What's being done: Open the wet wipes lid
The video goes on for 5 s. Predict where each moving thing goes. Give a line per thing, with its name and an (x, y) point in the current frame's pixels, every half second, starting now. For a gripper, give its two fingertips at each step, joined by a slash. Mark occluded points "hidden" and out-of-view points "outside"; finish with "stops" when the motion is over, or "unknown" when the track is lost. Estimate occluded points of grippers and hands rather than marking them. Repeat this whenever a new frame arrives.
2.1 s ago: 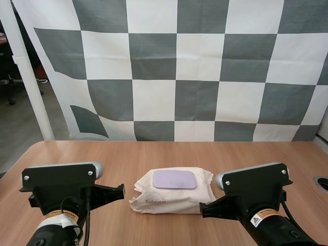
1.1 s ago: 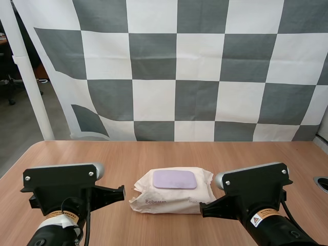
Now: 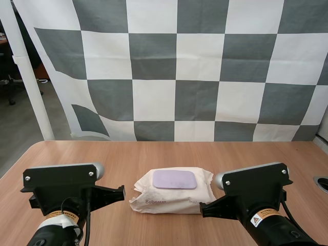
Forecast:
wet wipes pack with purple lid: (174, 191) (174, 191) (174, 191) (174, 191) (174, 191) (174, 191) (174, 191) (178, 187) (181, 185) stops
robot's left gripper: (93, 174)/(93, 174) (91, 171)/(91, 171) (73, 127)/(73, 127) (86, 150)/(86, 150) (104, 173)/(126, 186) (121, 200)/(140, 219) (137, 195)/(155, 212) (155, 201)/(159, 206) (166, 191)/(166, 192) (165, 193)/(166, 193) (166, 194)/(166, 195)
robot's right gripper: (227, 183)/(227, 183) (228, 180)/(228, 180) (234, 135)/(234, 135) (233, 130)/(233, 130) (216, 173)/(239, 156) (213, 175)/(235, 155) (203, 181)/(222, 160) (195, 186)/(211, 162) (189, 190)/(200, 164) (191, 184)/(197, 158) (188, 178)/(192, 159)

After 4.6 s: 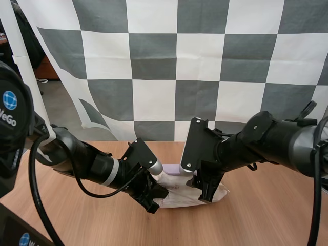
robot's left gripper: (165, 193)/(166, 193) (166, 194)/(166, 195) (167, 196)/(167, 196) (166, 198)/(167, 198) (166, 199)/(166, 200) (166, 200)/(166, 200) (163, 200)/(166, 208) (158, 172)/(165, 195) (146, 133)/(148, 137) (170, 136)/(170, 136) (146, 134)/(146, 134)
robot's right gripper: (191, 184)/(196, 158) (188, 174)/(191, 163) (190, 168)/(190, 167) (185, 159)/(185, 159) (180, 154)/(180, 153) (178, 169)/(178, 169) (183, 147)/(183, 147) (195, 136)/(195, 136) (227, 108)/(227, 108) (233, 105)/(233, 105) (235, 125)/(235, 125)

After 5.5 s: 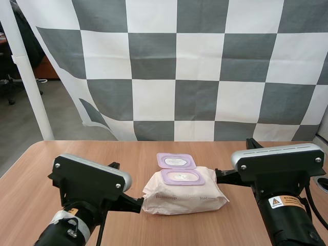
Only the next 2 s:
robot's left gripper: (117, 168)/(117, 168) (87, 155)/(87, 155) (94, 174)/(94, 174) (90, 177)/(90, 177) (90, 177)/(90, 177)
robot's right gripper: (250, 143)/(250, 143) (241, 154)/(241, 154) (236, 163)/(236, 163) (234, 184)/(234, 184) (234, 183)/(234, 183)

